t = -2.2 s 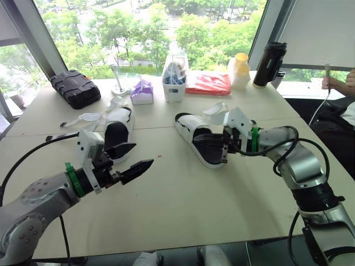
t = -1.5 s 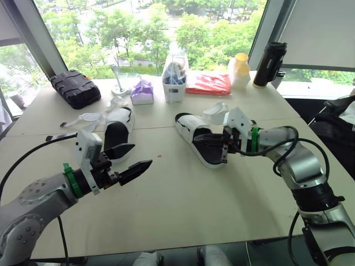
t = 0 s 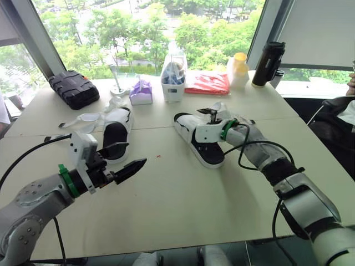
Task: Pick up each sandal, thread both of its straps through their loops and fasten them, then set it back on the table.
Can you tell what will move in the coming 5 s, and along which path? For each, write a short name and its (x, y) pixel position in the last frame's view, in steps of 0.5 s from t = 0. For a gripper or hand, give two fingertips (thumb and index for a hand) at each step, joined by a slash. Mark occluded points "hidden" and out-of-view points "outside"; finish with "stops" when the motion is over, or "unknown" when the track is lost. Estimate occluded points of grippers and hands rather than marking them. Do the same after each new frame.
white and black strapped sandal: (199, 139) (195, 138) (188, 142) (182, 159) (177, 182) (179, 181) (181, 180) stops
left gripper: (129, 144)/(147, 158) (129, 145)/(147, 159) (128, 145)/(146, 160) (130, 149)/(147, 166) (133, 157)/(148, 175) (141, 166)/(150, 179) (149, 175)/(152, 183) (155, 182)/(154, 186) stops
right gripper: (197, 110)/(193, 135) (185, 114)/(186, 128) (174, 128)/(177, 135) (163, 151)/(168, 156) (156, 177)/(163, 180) (170, 162)/(174, 173) (184, 147)/(185, 167) (195, 134)/(193, 161) (189, 133)/(185, 151) (176, 138)/(172, 138) (167, 134)/(160, 127)

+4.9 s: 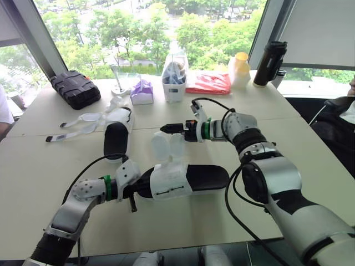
right gripper: (166, 136)/(160, 129) (168, 127)/(163, 121) (168, 128)/(166, 128) (166, 168)/(167, 170) (171, 200)/(177, 208) (188, 192)/(201, 213) (210, 186)/(219, 210) (197, 205)/(198, 221) (184, 210)/(183, 223) (180, 209)/(178, 211) (171, 166)/(170, 166)

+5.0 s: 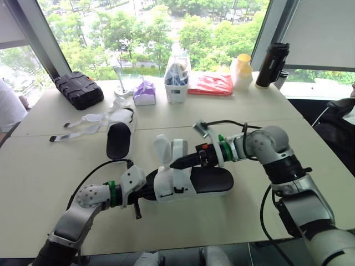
white and black strapped sandal: (186, 181) (186, 182) (187, 182) (188, 183) (189, 184) (190, 185) (190, 186) (190, 186) (191, 186) (192, 185) (191, 183)
right gripper: (171, 166)/(170, 166) (171, 167)/(170, 168) (171, 169)/(169, 170) (171, 170)/(170, 171) (173, 170)/(171, 171) (174, 169)/(172, 171) (174, 178)/(173, 179) (182, 182)/(183, 195) (198, 185)/(201, 214) (199, 201)/(198, 229) (185, 203)/(182, 221)

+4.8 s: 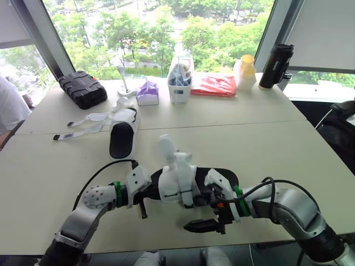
white and black strapped sandal: (191, 183) (191, 181) (191, 181) (191, 182) (191, 180) (189, 176) (184, 173) (179, 171) stops
right gripper: (186, 201)/(184, 227) (183, 206)/(181, 213) (198, 233)/(198, 237) (203, 251)/(204, 254) (195, 217)/(196, 220) (185, 177)/(185, 181) (179, 158)/(177, 168) (176, 144)/(173, 161) (184, 153)/(189, 174) (183, 163)/(192, 185) (174, 171)/(182, 186)

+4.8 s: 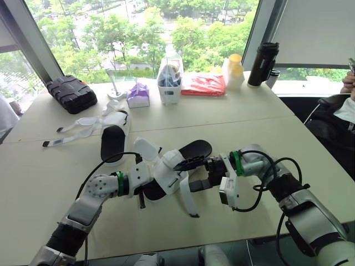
white and black strapped sandal: (176, 170) (178, 170) (181, 173) (187, 178) stops
right gripper: (173, 169)/(183, 188) (175, 173)/(180, 182) (174, 175)/(176, 177) (169, 174)/(170, 176) (174, 155)/(172, 157) (179, 153)/(177, 161) (185, 145)/(179, 162) (182, 142)/(174, 156) (173, 144)/(166, 151) (165, 145)/(156, 147) (154, 138)/(147, 137)
human hand: (350, 73)/(347, 76) (351, 73)/(348, 77) (352, 74)/(349, 78) outside outside outside outside outside outside (354, 80)/(352, 84) (354, 80)/(352, 84)

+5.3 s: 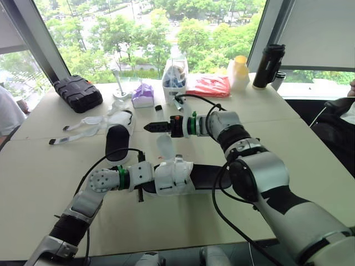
right gripper: (146, 128)/(144, 127) (150, 128)/(148, 128) (159, 149)/(159, 150) (160, 187)/(163, 189) (158, 206)/(164, 212) (186, 197)/(197, 220) (202, 191)/(209, 219) (180, 214)/(180, 230) (165, 216)/(164, 220) (163, 203)/(161, 205) (163, 187)/(161, 188)

